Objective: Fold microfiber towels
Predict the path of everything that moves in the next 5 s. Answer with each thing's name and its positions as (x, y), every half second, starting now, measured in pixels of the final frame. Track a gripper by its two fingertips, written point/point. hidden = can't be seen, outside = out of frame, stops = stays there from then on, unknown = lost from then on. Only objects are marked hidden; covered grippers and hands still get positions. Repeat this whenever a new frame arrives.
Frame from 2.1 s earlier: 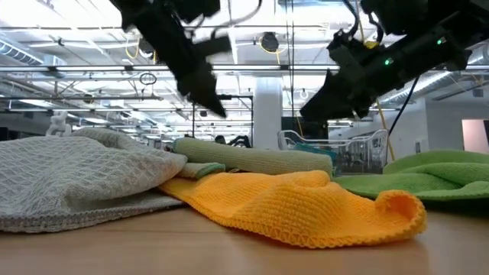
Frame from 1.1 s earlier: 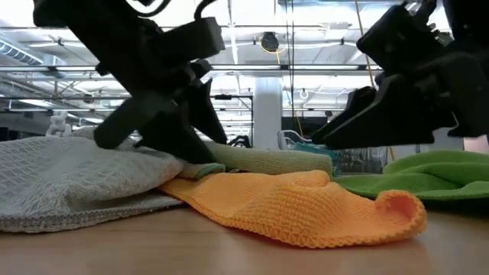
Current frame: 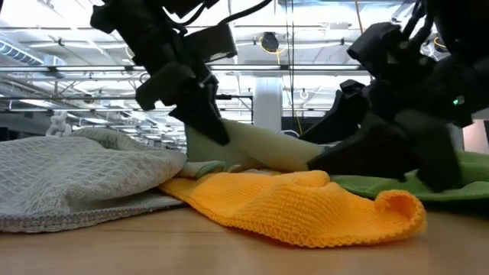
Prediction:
pale green microfiber towel: (248, 150) (248, 144) (247, 139) (246, 134) (252, 142) (259, 150) (265, 155) (266, 154) (262, 159) (257, 160) (252, 160)
robot's left gripper: (227, 142)/(226, 143) (227, 137)/(226, 137) (226, 130)/(223, 135) (213, 131)/(212, 132) (220, 115)/(218, 114) (233, 152)/(231, 152) (230, 161)/(229, 164) (231, 157)/(230, 162) (228, 157)/(227, 163) (231, 124)/(231, 127) (241, 140)/(238, 150)
robot's right gripper: (305, 168)/(300, 144) (285, 154)/(288, 143) (281, 131)/(281, 130) (279, 116)/(279, 116) (297, 112)/(296, 113) (300, 150)/(300, 150) (299, 141)/(303, 141) (292, 120)/(297, 120) (285, 119)/(287, 119) (280, 181)/(281, 181) (279, 188)/(279, 188)

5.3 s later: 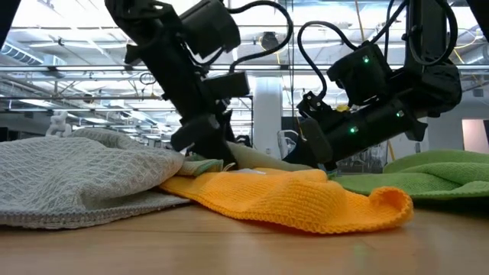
pale green microfiber towel: (248, 160) (244, 156) (243, 138) (247, 98) (239, 103) (234, 116) (230, 115) (230, 112) (258, 103) (325, 91) (333, 92)
robot's left gripper: (239, 155)/(236, 168) (234, 161)/(233, 165) (231, 140)/(231, 141) (238, 74)/(237, 76) (218, 98)/(218, 99) (215, 104)/(215, 104) (214, 93)/(214, 92) (202, 103)/(201, 103) (188, 111)/(184, 113) (184, 110)/(185, 115) (213, 95)/(217, 97)
robot's right gripper: (279, 187)/(279, 187) (277, 183)/(277, 183) (283, 135)/(287, 139) (284, 74)/(289, 87) (296, 29)/(299, 44) (220, 58)/(243, 63) (220, 108)/(229, 112) (219, 105)/(221, 107) (255, 95)/(256, 96) (320, 87)/(321, 87) (327, 88)/(328, 88)

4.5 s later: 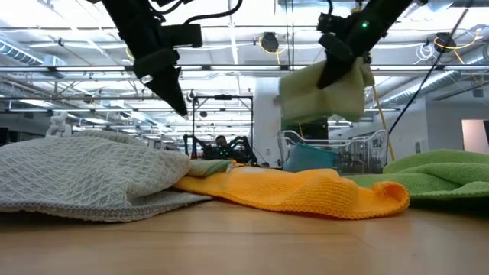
pale green microfiber towel: (325, 91) (333, 92) (303, 76) (295, 60) (294, 24) (286, 14) (275, 11) (268, 12) (253, 29) (244, 42) (246, 45)
robot's left gripper: (184, 110)/(185, 115) (213, 95)/(217, 97) (225, 68)/(227, 67) (240, 47)/(246, 41) (232, 75)/(236, 68) (255, 41)/(257, 23) (258, 20)/outside (263, 7)/outside (255, 36)/(255, 35) (244, 67)/(244, 65) (248, 57)/(247, 56)
robot's right gripper: (320, 87)/(321, 87) (327, 88)/(328, 88) (299, 68)/(300, 70) (292, 53)/(292, 54) (296, 20)/(296, 21) outside outside outside (254, 23)/(257, 36) (265, 25)/(270, 44) (245, 34)/(246, 46)

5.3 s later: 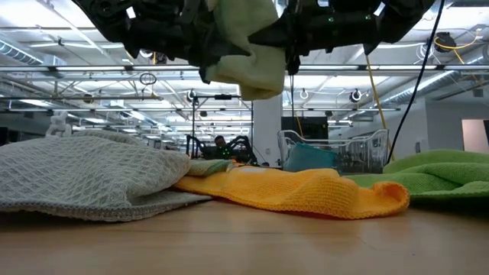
pale green microfiber towel: (247, 47) (295, 75) (332, 116) (345, 140) (348, 153) (353, 154) (355, 153) (356, 154) (358, 156) (364, 159) (364, 159)
robot's left gripper: (249, 61)/(248, 59) (241, 87)/(246, 71) (246, 75)/(245, 58) (251, 60)/(250, 43) (252, 59)/(250, 42) (251, 60)/(249, 43) (250, 62)/(247, 45) (250, 62)/(247, 45) (250, 58)/(246, 40) stops
robot's right gripper: (248, 41)/(248, 43) (294, 70)/(295, 71) (332, 116)/(332, 116) (345, 141)/(346, 142) (347, 154)/(348, 155) (346, 148)/(355, 149) (336, 122)/(345, 124) (340, 128)/(340, 128) (364, 148)/(364, 148) (367, 166)/(367, 165) (363, 140)/(363, 140)

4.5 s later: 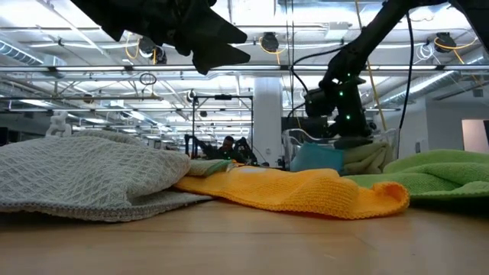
robot's left gripper: (250, 59)/(246, 40) (250, 59)/(246, 41) (250, 59)/(246, 41) (250, 58)/(245, 40) (249, 59)/(245, 41) (249, 59)/(245, 41) (250, 57)/(246, 38) (250, 59)/(247, 41) (249, 56)/(247, 37) (243, 64)/(241, 46) (211, 79)/(211, 60)
robot's right gripper: (367, 166)/(367, 165) (363, 140)/(363, 140) (363, 146)/(363, 146) (366, 160)/(366, 160) (365, 139)/(365, 139) (377, 142)/(377, 142) (381, 161)/(381, 161) (374, 145)/(374, 145) (375, 161)/(375, 161) (371, 130)/(371, 130) (334, 92)/(334, 92)

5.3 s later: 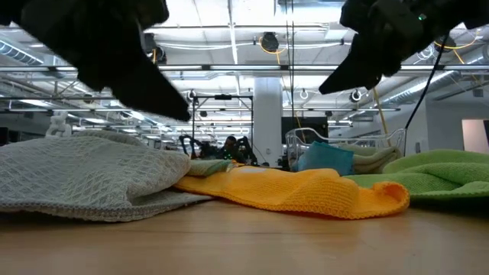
pale green microfiber towel: (196, 167) (196, 167) (192, 165) (194, 166) (195, 166) (195, 166) (196, 166) (195, 166) (195, 166) (194, 145) (194, 124)
robot's left gripper: (193, 118)/(190, 109) (180, 171)/(170, 181) (163, 170)/(155, 183) (186, 150)/(180, 160) (218, 148)/(217, 158) (212, 133)/(212, 134) (208, 36)/(208, 36) (194, 101)/(191, 99) (222, 153)/(223, 164) (227, 139)/(227, 139) (214, 28)/(214, 27)
robot's right gripper: (321, 91)/(321, 91) (310, 118)/(310, 119) (317, 126)/(317, 129) (316, 119)/(315, 123) (314, 115)/(313, 120) (312, 112)/(311, 117) (299, 110)/(299, 116) (291, 126)/(290, 129) (289, 120)/(289, 125) (288, 117)/(288, 122) (262, 87)/(266, 94)

